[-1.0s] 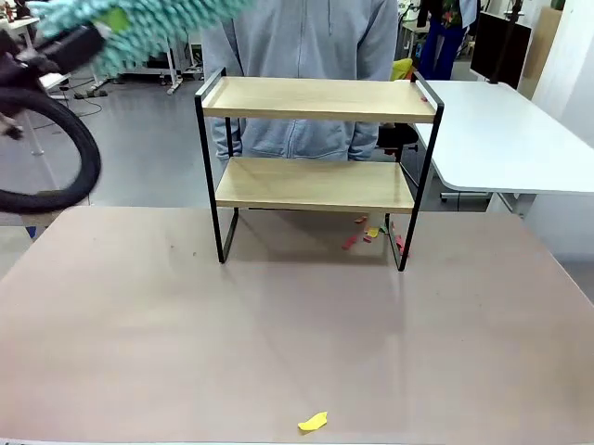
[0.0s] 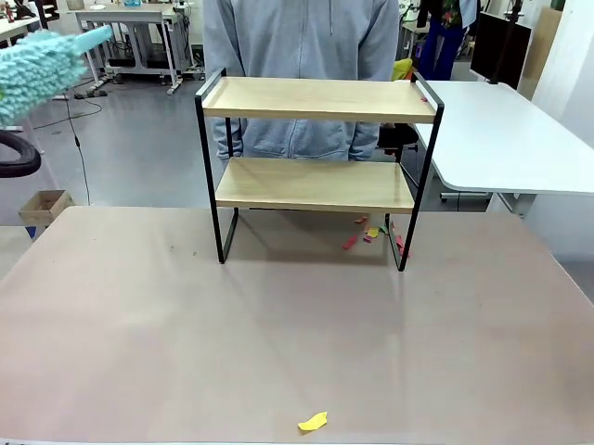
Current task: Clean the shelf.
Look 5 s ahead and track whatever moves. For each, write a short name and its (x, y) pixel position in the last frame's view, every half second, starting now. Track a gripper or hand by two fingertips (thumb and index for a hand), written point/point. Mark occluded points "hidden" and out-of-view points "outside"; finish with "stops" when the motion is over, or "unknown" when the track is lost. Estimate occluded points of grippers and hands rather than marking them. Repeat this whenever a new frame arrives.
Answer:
turquoise microfiber duster: (32, 76) (56, 121) (66, 140) (64, 138) (66, 138) (69, 138) (70, 140) (72, 142) (74, 143) (80, 142) (86, 142)
human hand: outside outside outside (198, 193)/(187, 201) (138, 135)/(149, 155) (103, 101)/(126, 127) (105, 102)/(128, 127) (108, 102)/(130, 127) (111, 102)/(132, 127) (118, 103)/(139, 128) (125, 104)/(146, 129)
robot's left gripper: outside (35, 136)/(27, 136) (50, 153)/(42, 152) (47, 150)/(39, 150) (47, 150)/(40, 149) (51, 150)/(34, 149) (53, 147)/(19, 145) outside outside outside outside

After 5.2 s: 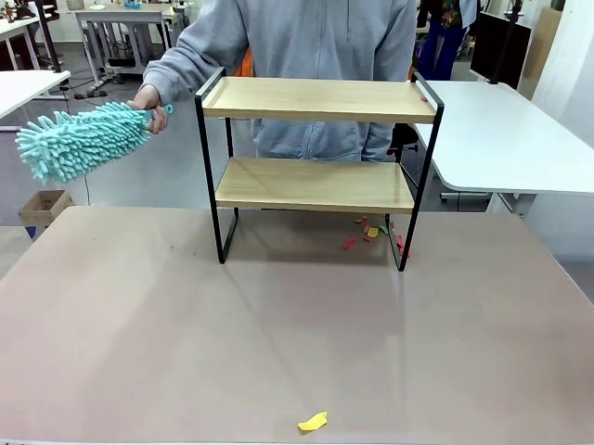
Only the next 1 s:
turquoise microfiber duster: (88, 142) (68, 170) hidden
human hand: (128, 104)/(148, 129) (114, 139)/(125, 147) outside

